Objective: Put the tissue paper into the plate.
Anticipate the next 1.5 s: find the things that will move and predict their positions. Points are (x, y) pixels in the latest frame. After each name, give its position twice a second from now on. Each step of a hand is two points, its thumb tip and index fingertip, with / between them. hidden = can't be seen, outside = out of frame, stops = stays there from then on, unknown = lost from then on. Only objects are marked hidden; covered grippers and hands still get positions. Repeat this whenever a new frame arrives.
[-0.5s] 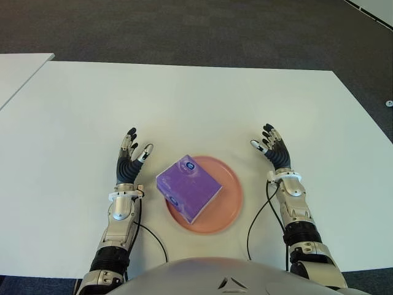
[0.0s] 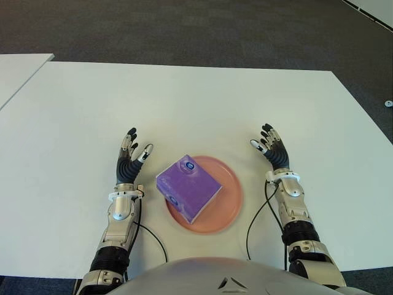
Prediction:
right robot hand: (251, 141)/(267, 125) (242, 141)/(256, 124) (239, 142)/(252, 124) (238, 141)/(252, 123)

